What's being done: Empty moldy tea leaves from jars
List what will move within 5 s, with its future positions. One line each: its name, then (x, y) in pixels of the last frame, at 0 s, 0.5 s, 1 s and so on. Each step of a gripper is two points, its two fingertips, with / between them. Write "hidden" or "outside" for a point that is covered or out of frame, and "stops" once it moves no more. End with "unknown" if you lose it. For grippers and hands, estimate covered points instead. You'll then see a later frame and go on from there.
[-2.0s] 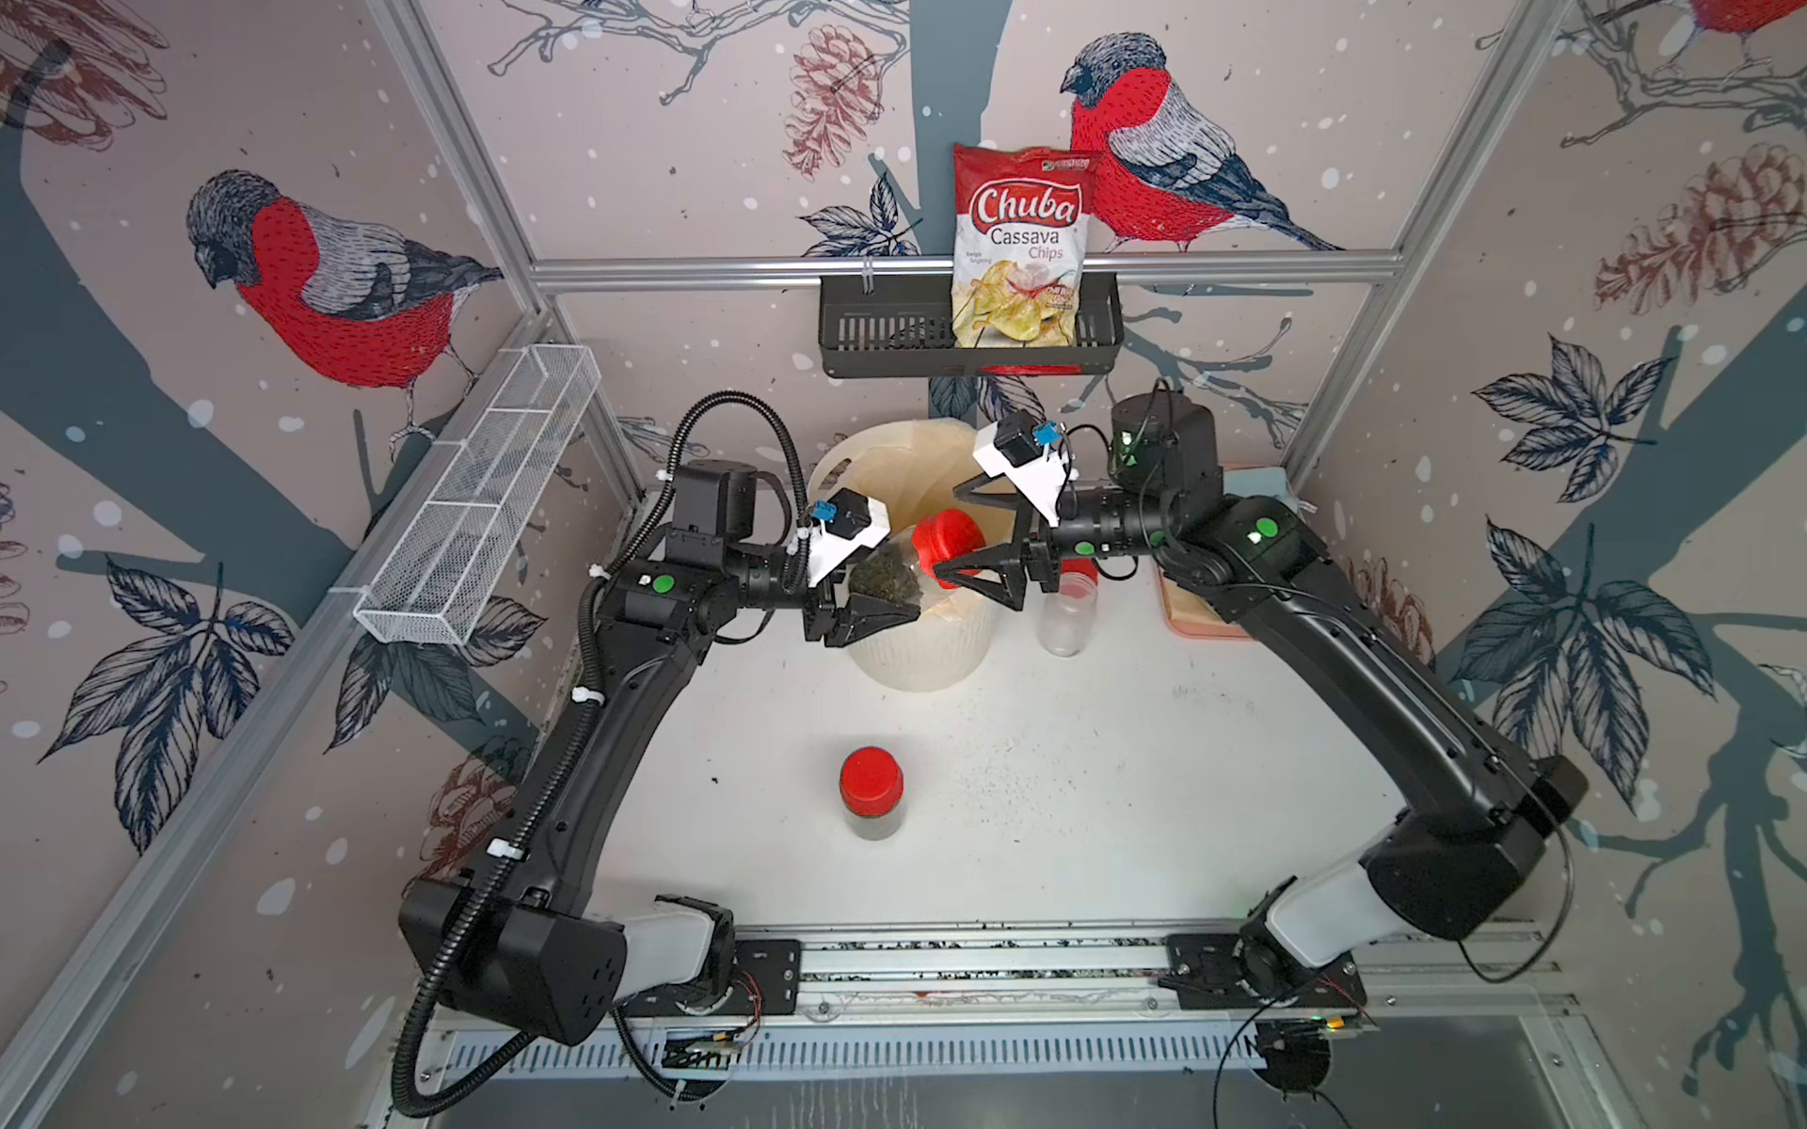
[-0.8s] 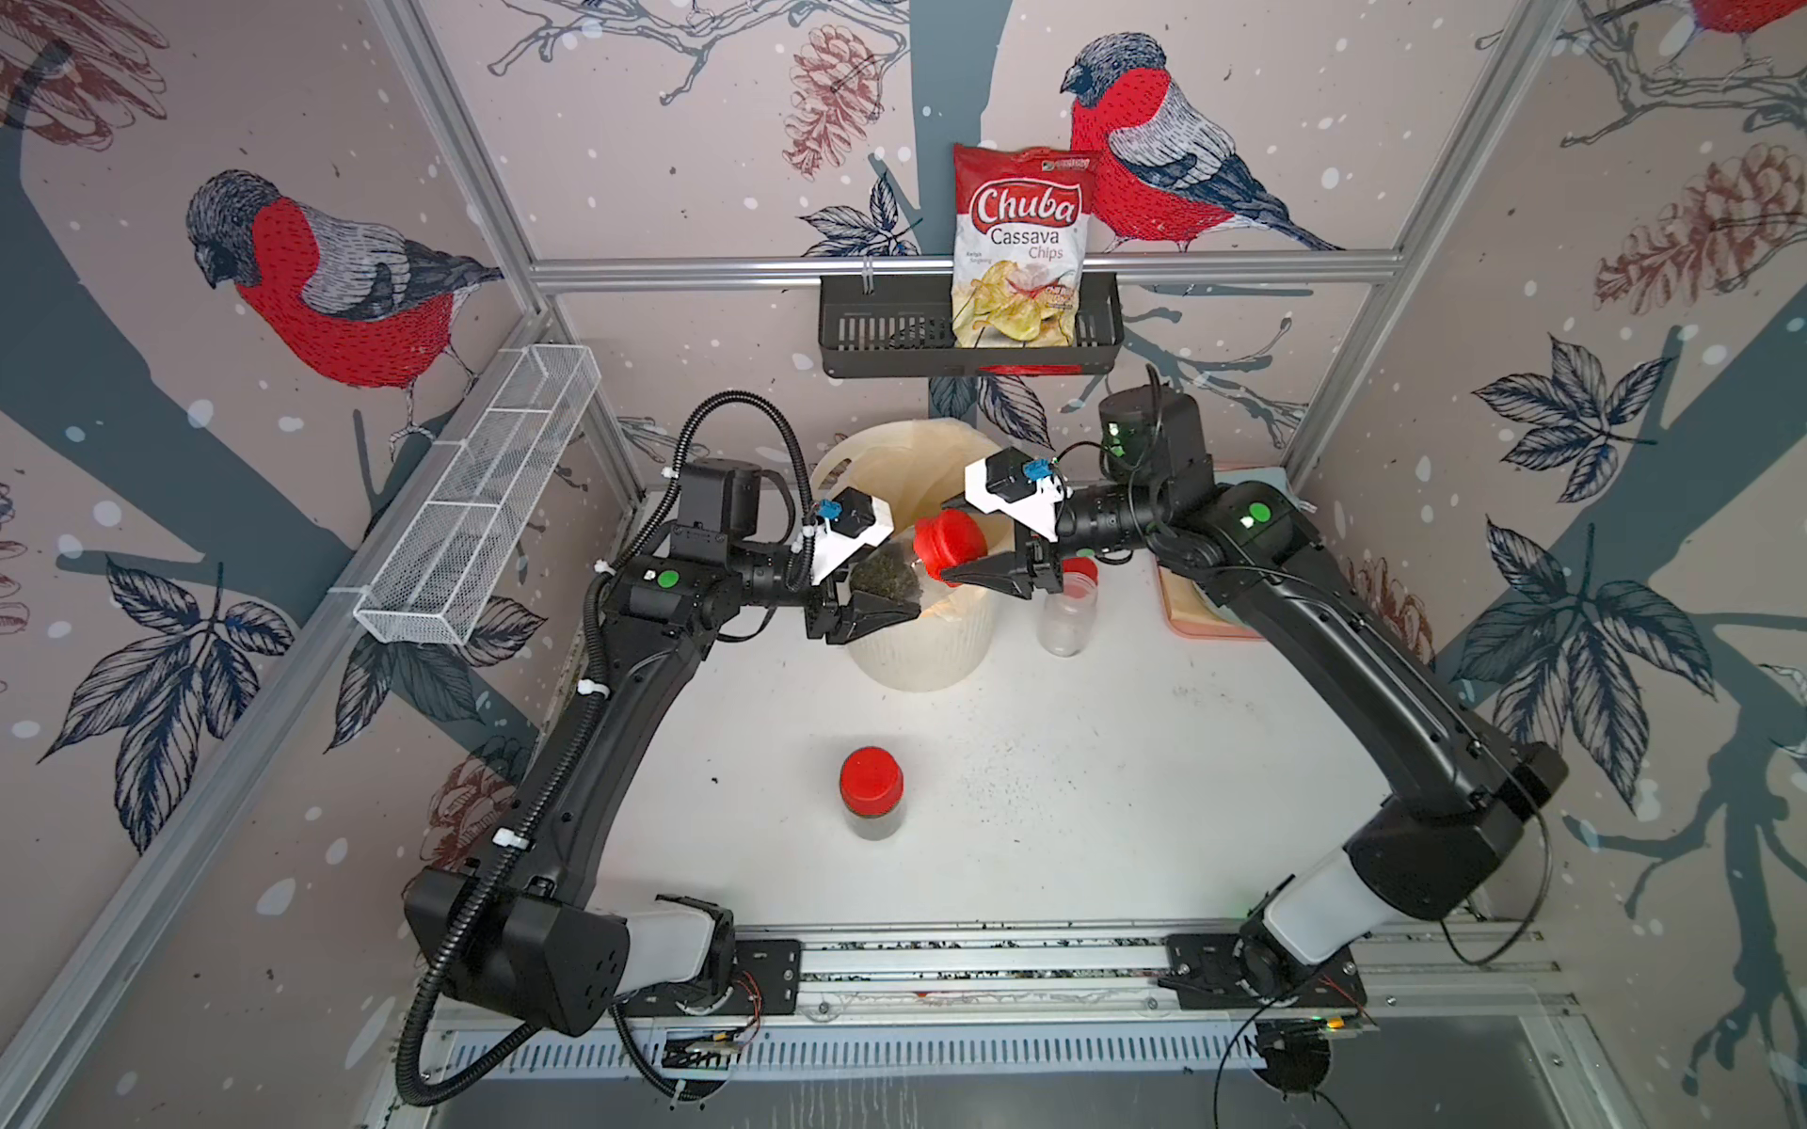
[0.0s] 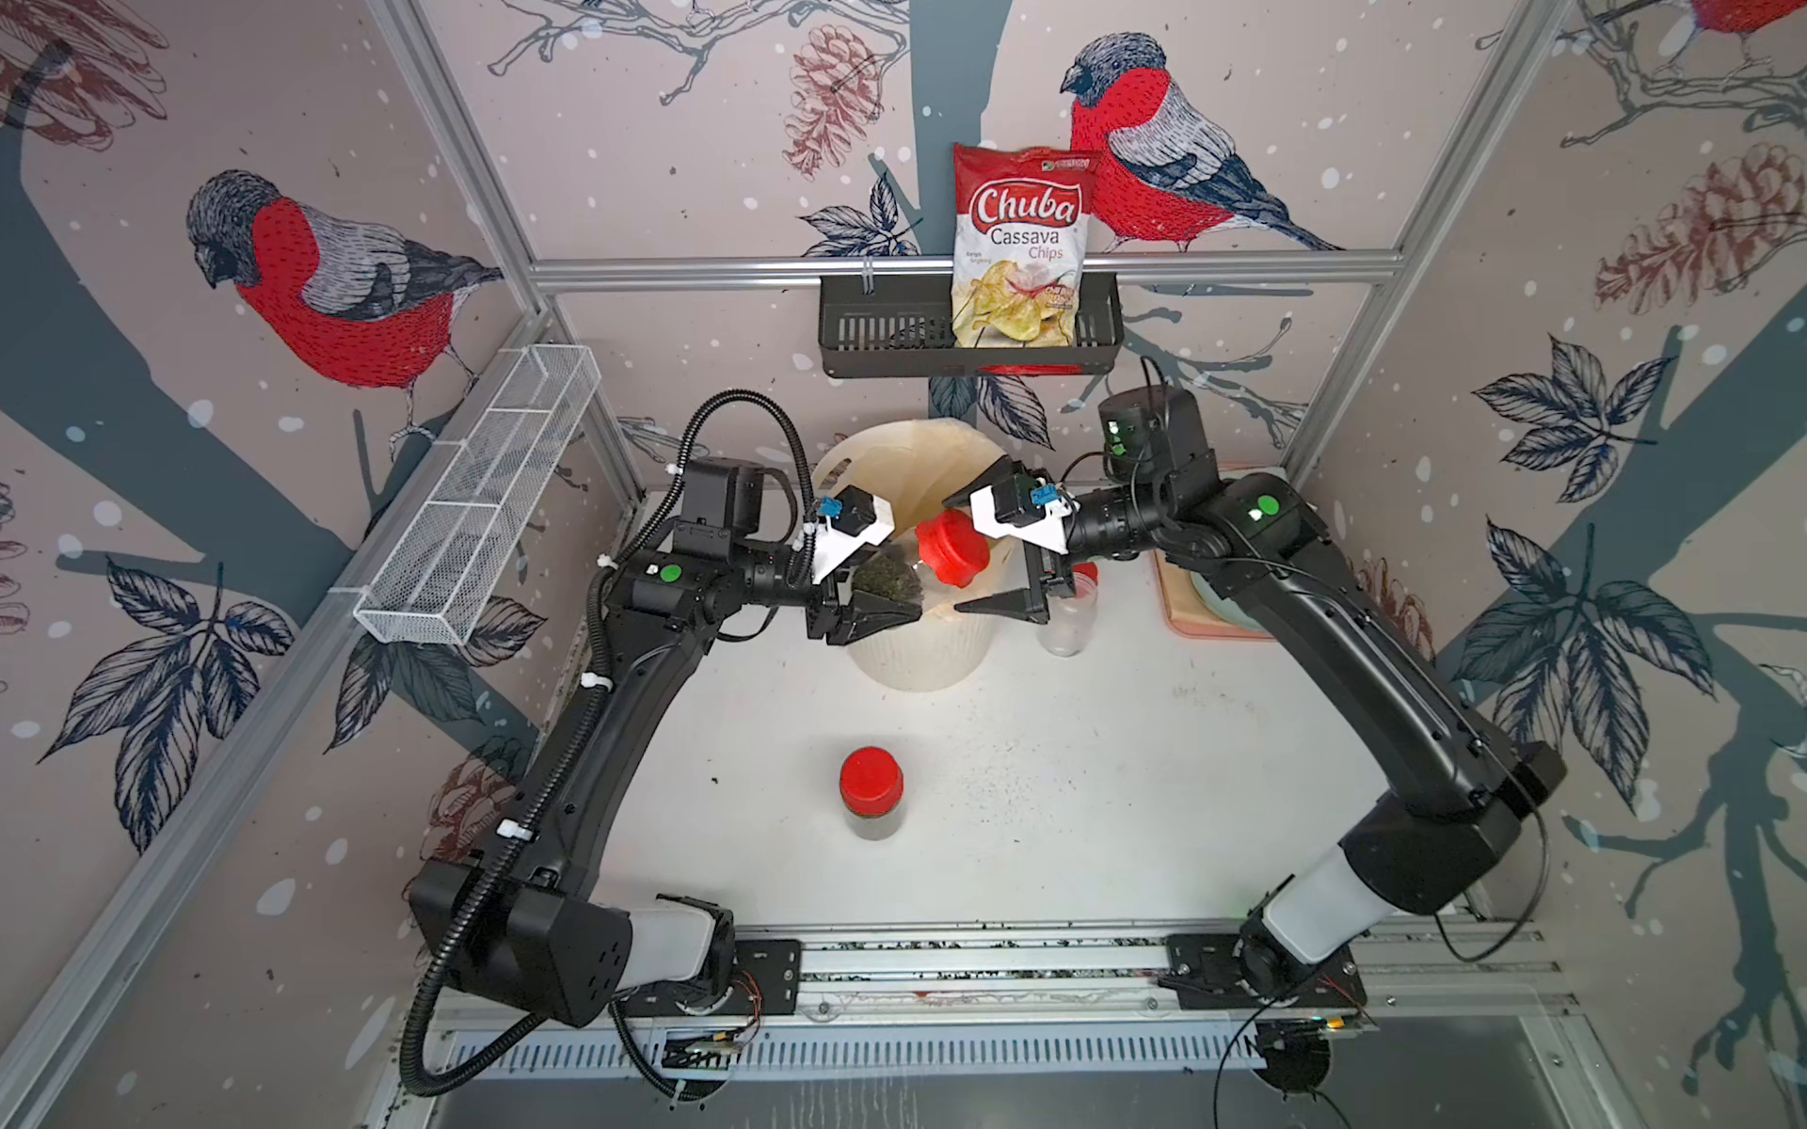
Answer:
red jar lid: (952, 548) (950, 549) (949, 550) (949, 550) (949, 550) (951, 547) (954, 543) (972, 533) (1076, 458) (1131, 483) (1136, 553)
robot's right gripper: (957, 607)/(945, 507) (976, 516)/(996, 439) (950, 521)/(983, 477) (930, 552)/(967, 514) (933, 556)/(960, 528) (935, 557)/(958, 526) (944, 566)/(961, 518) (954, 571)/(958, 508) (1068, 472)/(1093, 430) (1112, 470)/(1154, 468) (1119, 549)/(1160, 554)

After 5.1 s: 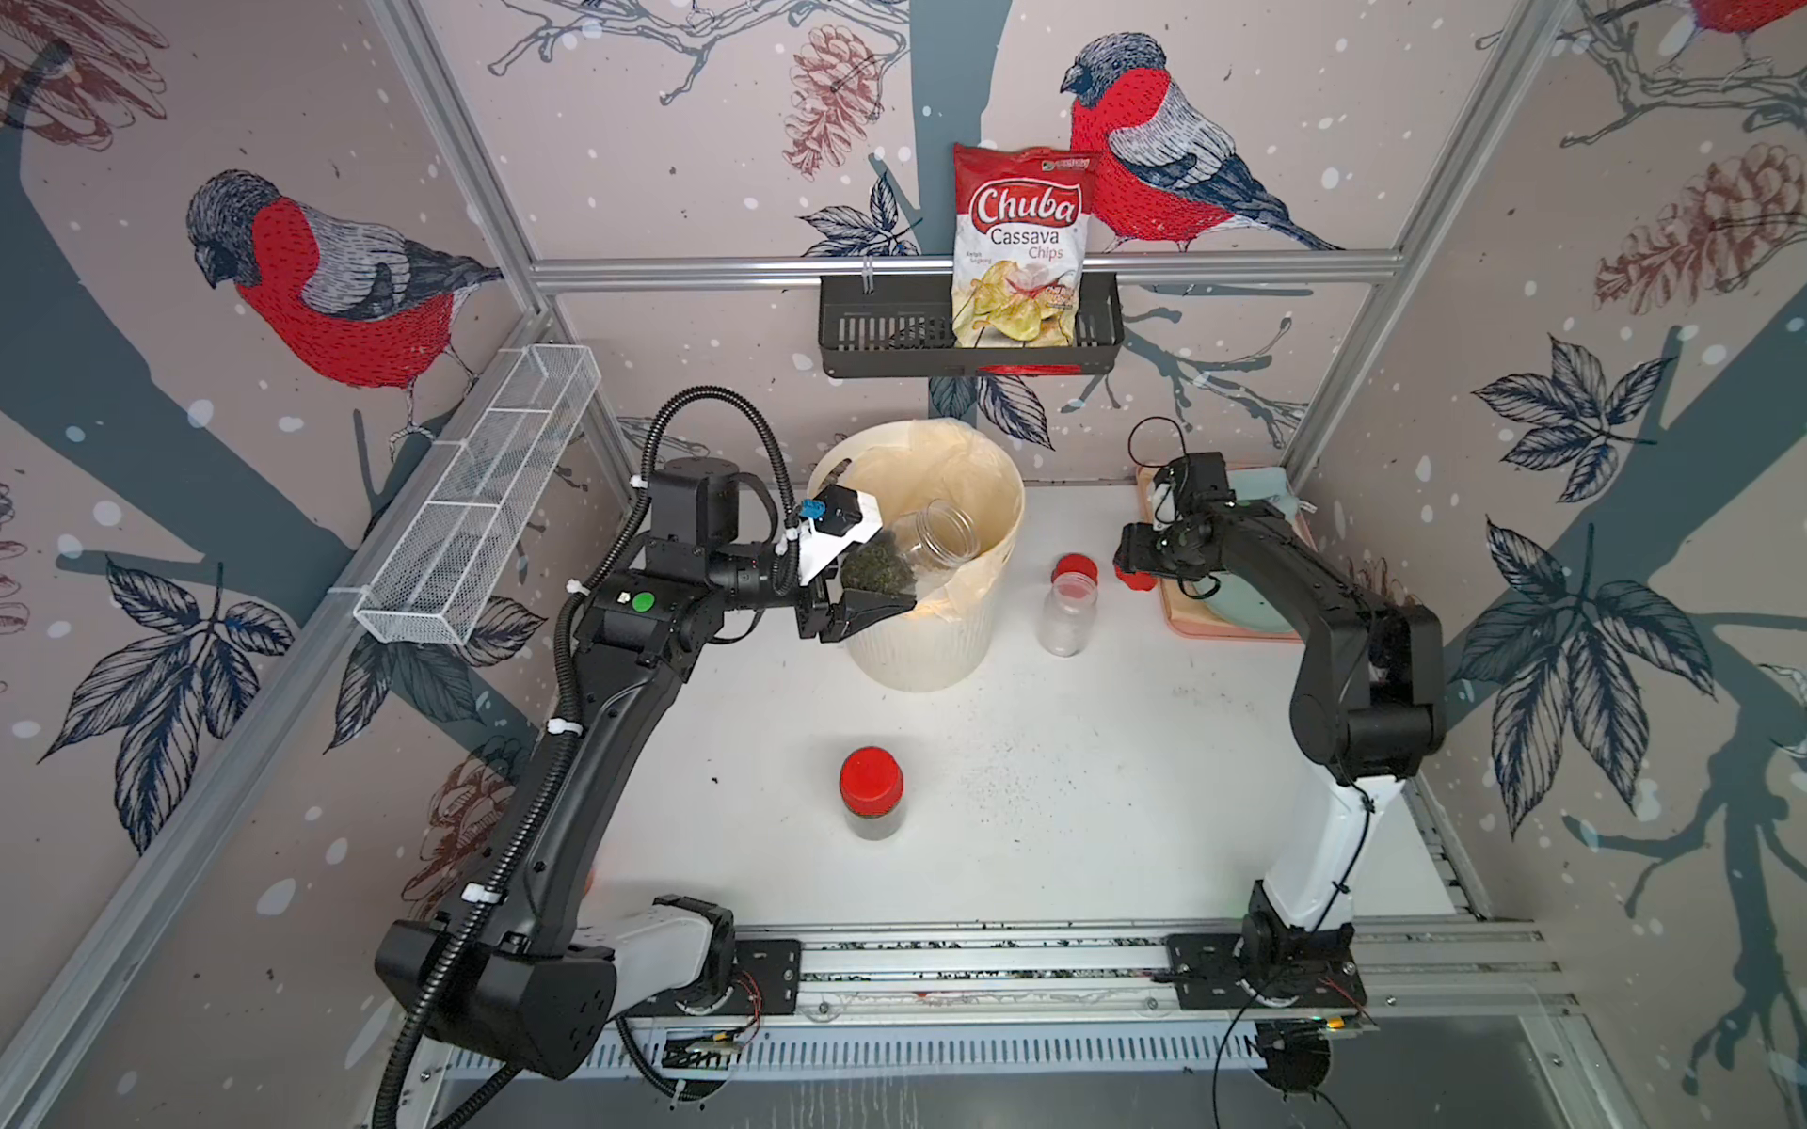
clear tea jar: (909, 548) (906, 545) (903, 539) (898, 513) (887, 481) (876, 463) (878, 466) (889, 491) (895, 508) (898, 525) (904, 536)
robot's left gripper: (895, 538)/(911, 598) (891, 535)/(908, 596) (886, 528)/(907, 588) (872, 503)/(900, 560) (863, 473)/(893, 527) (836, 449)/(874, 499) (833, 450)/(871, 503) (837, 445)/(858, 499) (837, 424)/(845, 478) (859, 438)/(849, 490) (870, 414)/(851, 464)
robot's right gripper: (1116, 559)/(1156, 564) (1106, 579)/(1146, 584) (1109, 587)/(1148, 591) (1106, 588)/(1146, 592) (1101, 582)/(1152, 587) (1116, 558)/(1170, 568) (1128, 528)/(1182, 541) (1134, 501)/(1189, 516) stops

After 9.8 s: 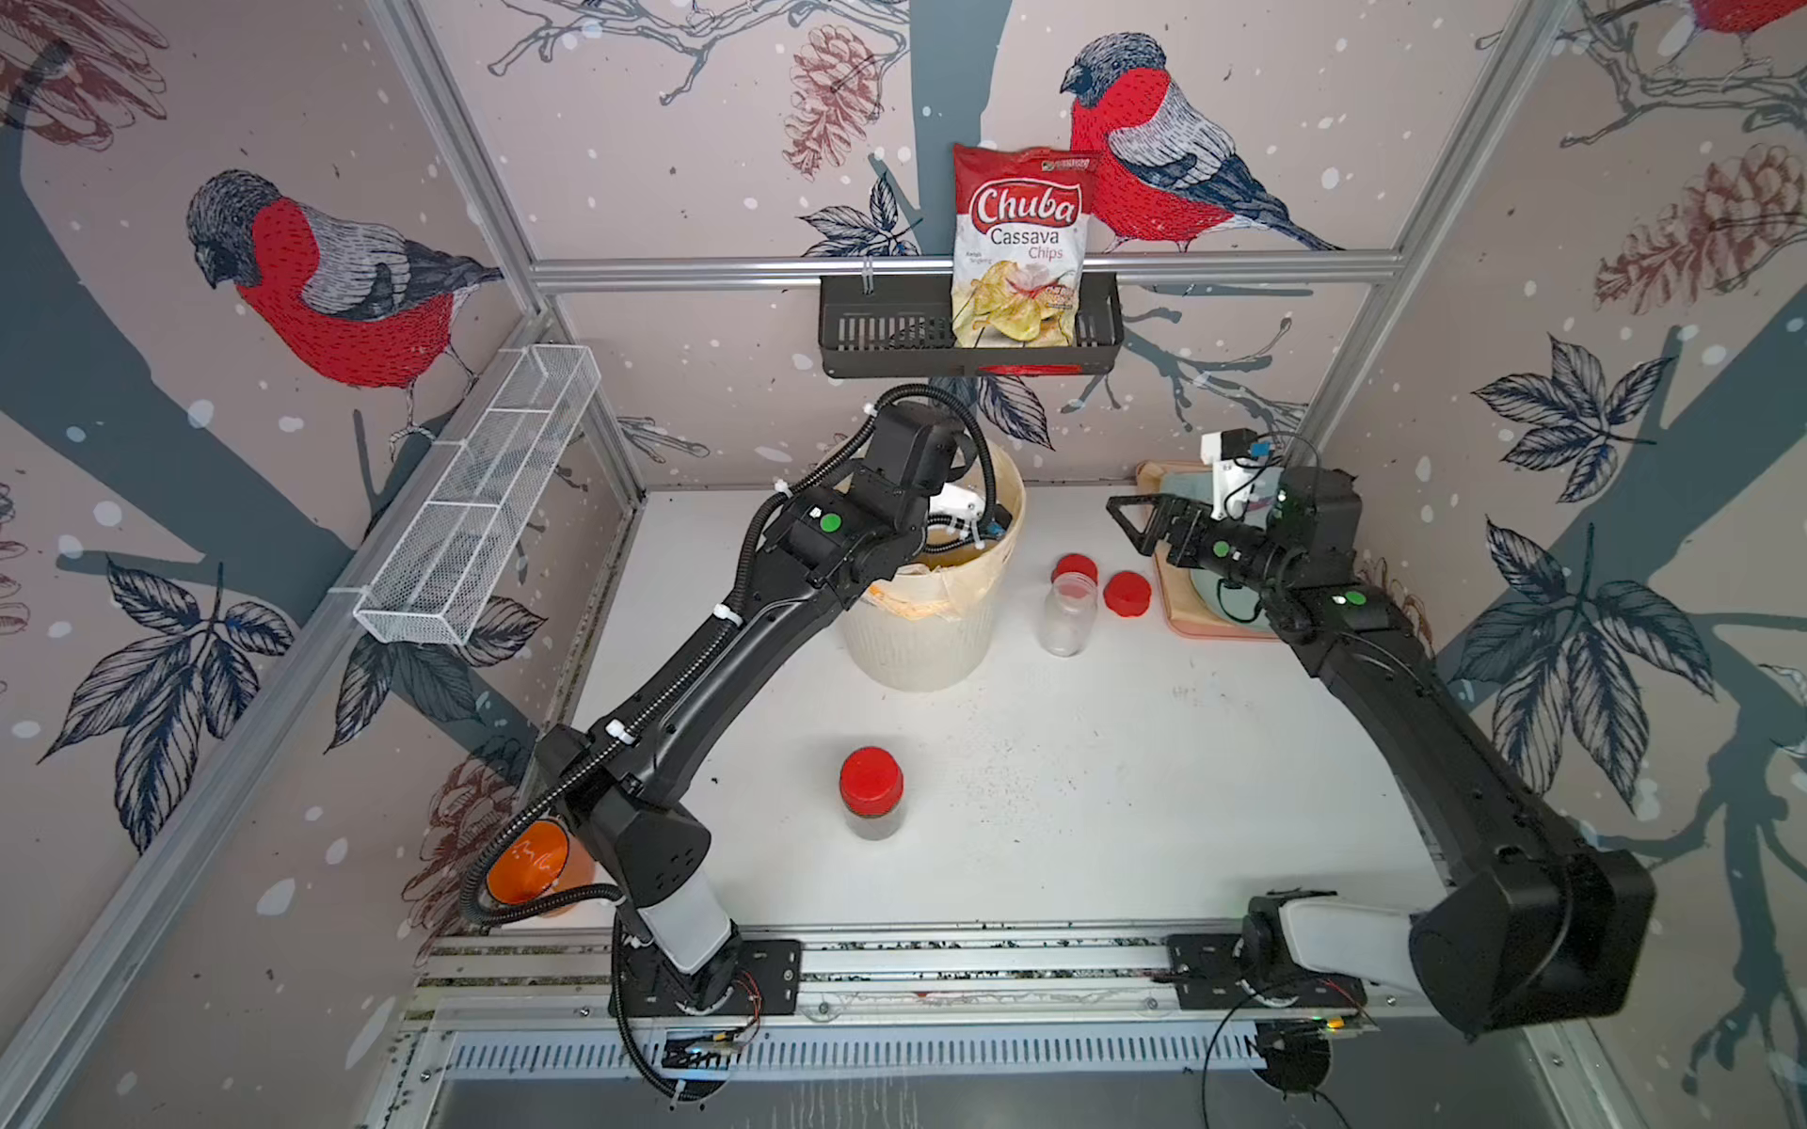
robot's left gripper: (912, 430)/(890, 484) (894, 437)/(873, 491) (882, 435)/(877, 493) (883, 454)/(890, 514) (890, 474)/(898, 533) stops
robot's right gripper: (1110, 503)/(1154, 511) (1106, 502)/(1148, 509) (1093, 511)/(1121, 509) (1025, 546)/(1033, 522) (987, 545)/(993, 515) (962, 544)/(967, 516) (950, 544)/(955, 517) (943, 539)/(947, 515) (936, 533)/(937, 520) stops

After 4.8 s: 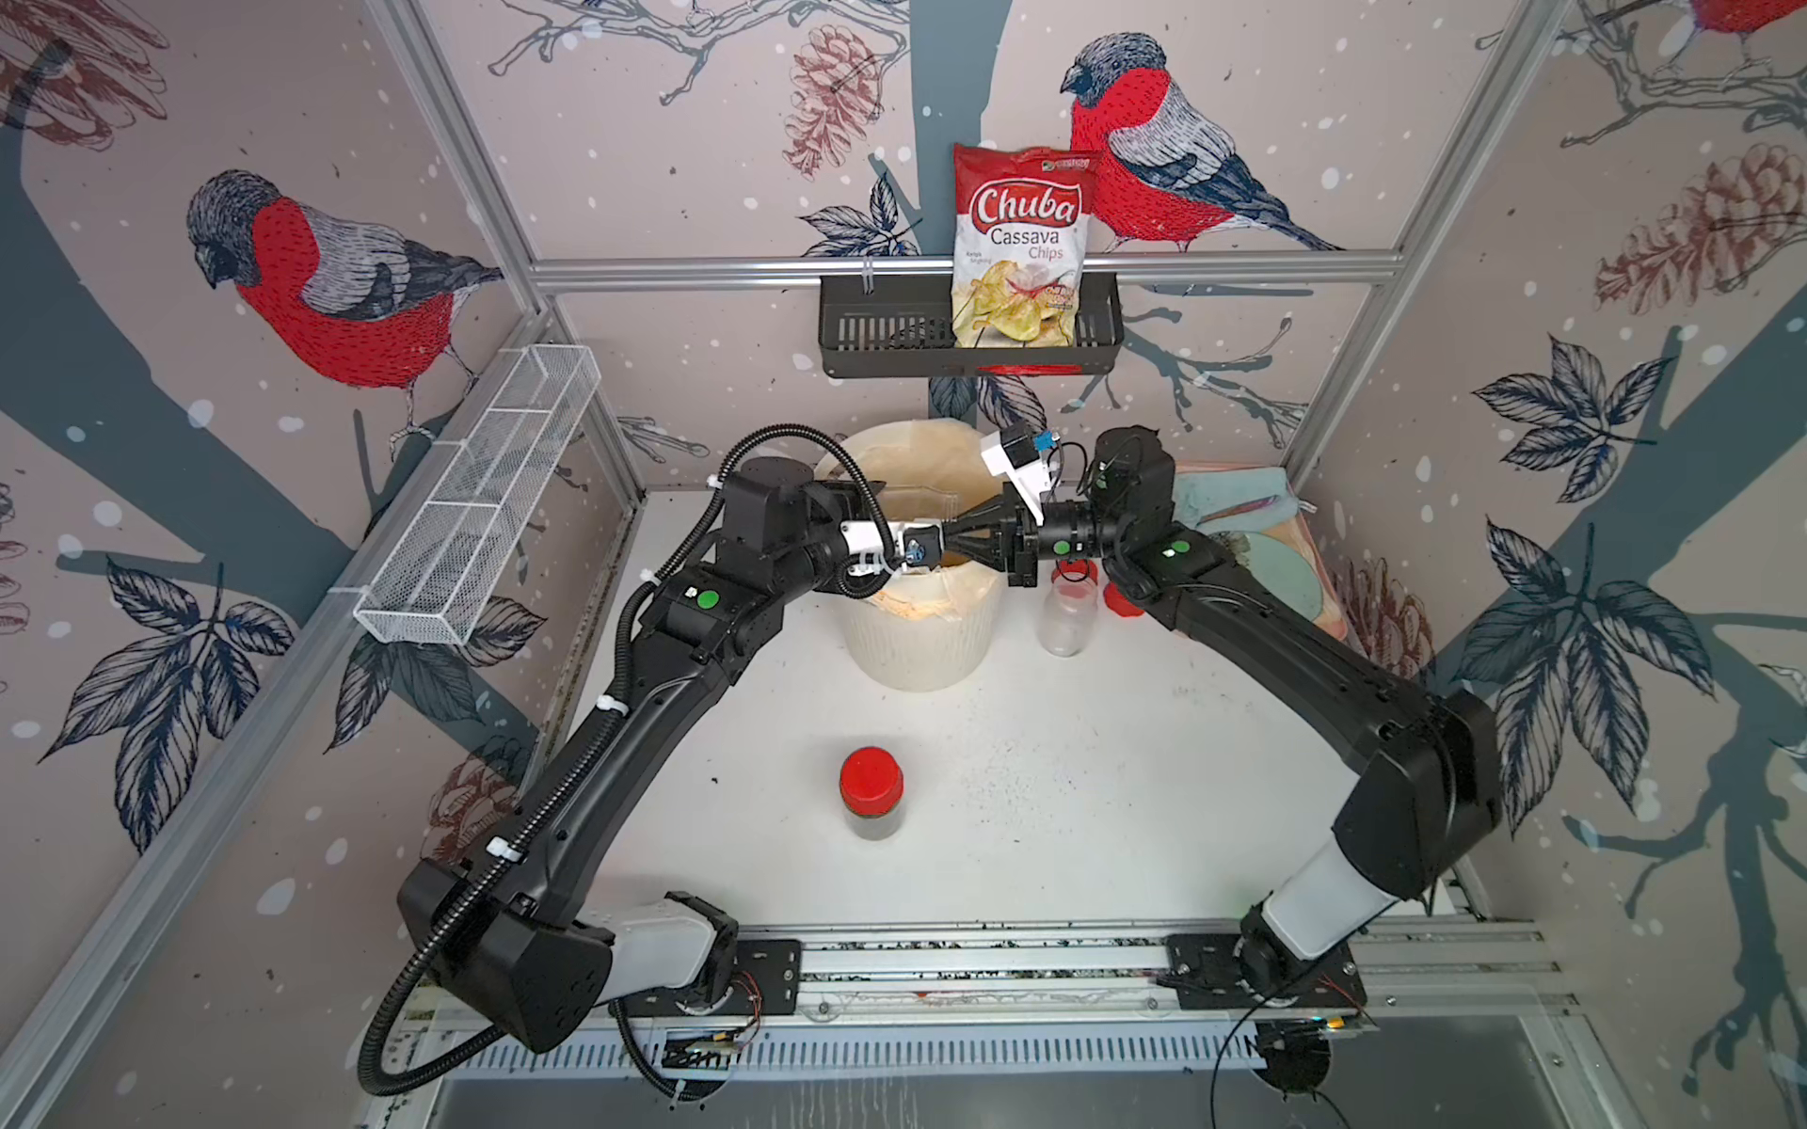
clear tea jar: (915, 519) (915, 517) (947, 488) (1014, 425) (1065, 473) (1069, 563) (1068, 623) (1064, 661) (1062, 677) stops
robot's left gripper: (884, 484)/(893, 544) (882, 478)/(893, 543) (878, 466)/(892, 538) (839, 459)/(871, 539) (775, 425)/(850, 483) (735, 451)/(827, 480) stops
robot's right gripper: (932, 536)/(932, 533) (933, 532)/(933, 529) (938, 522)/(938, 519) (1026, 452)/(1027, 449) (1095, 497)/(1098, 495) (1093, 566)/(1097, 565) (1081, 629)/(1085, 629) (1064, 667)/(1067, 666) (1052, 674)/(1056, 673) (1047, 684)/(1053, 682) (1031, 684)/(1061, 672)

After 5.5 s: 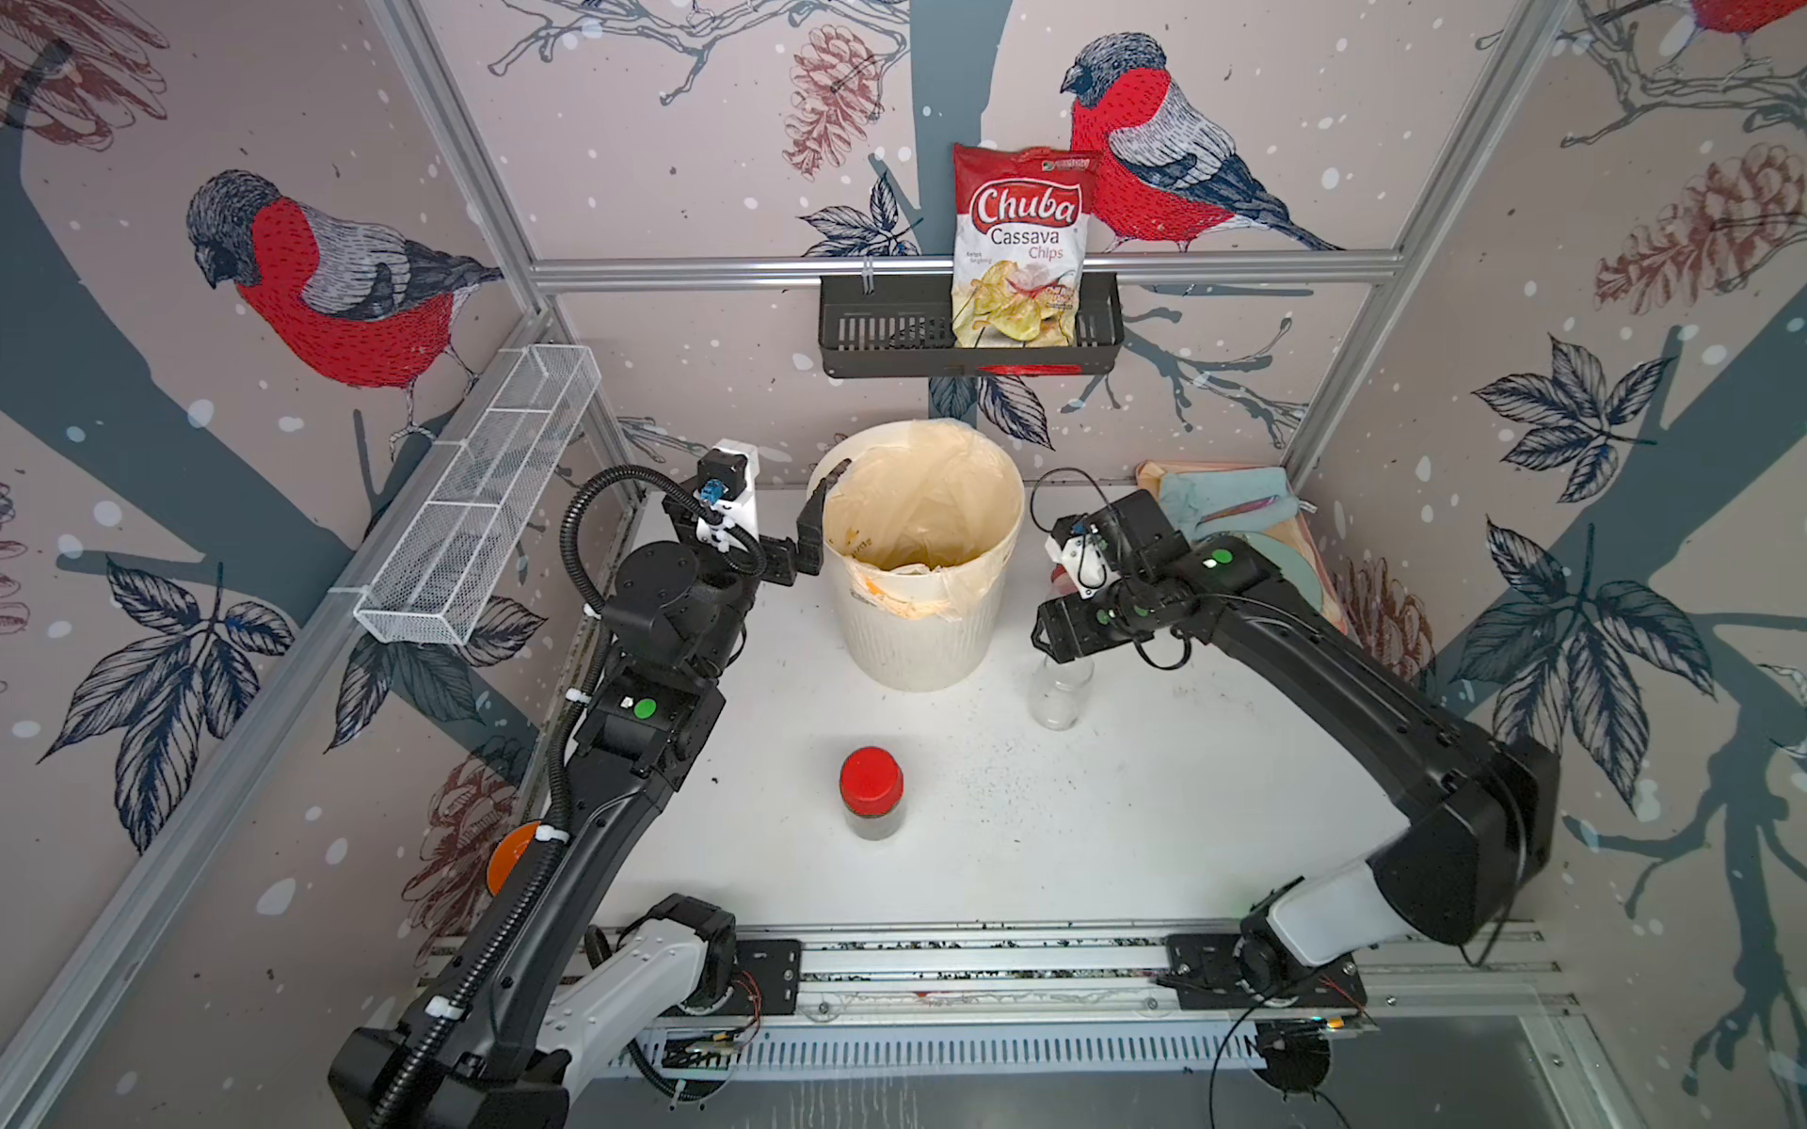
red-lidded tea jar: (872, 793) (872, 793) (872, 793) (872, 793) (872, 793) (872, 793) (872, 793) (872, 793) (872, 793) (891, 760) (913, 719)
robot's left gripper: (727, 461)/(819, 481) (723, 462)/(815, 479) (704, 470)/(798, 480) (694, 470)/(790, 478) (690, 470)/(787, 477) (687, 471)/(783, 476) (687, 471)/(784, 477) (686, 471)/(783, 476) (689, 476)/(785, 483) (690, 477)/(786, 484) (712, 482)/(804, 497)
robot's right gripper: (1033, 641)/(1085, 625) (970, 705)/(1011, 659) (884, 768)/(915, 707) (858, 804)/(888, 739) (851, 811)/(882, 747) (851, 815)/(880, 753) (850, 819)/(880, 759) (848, 815)/(877, 756) (845, 799)/(867, 756) (862, 794)/(886, 748) (878, 736)/(905, 693)

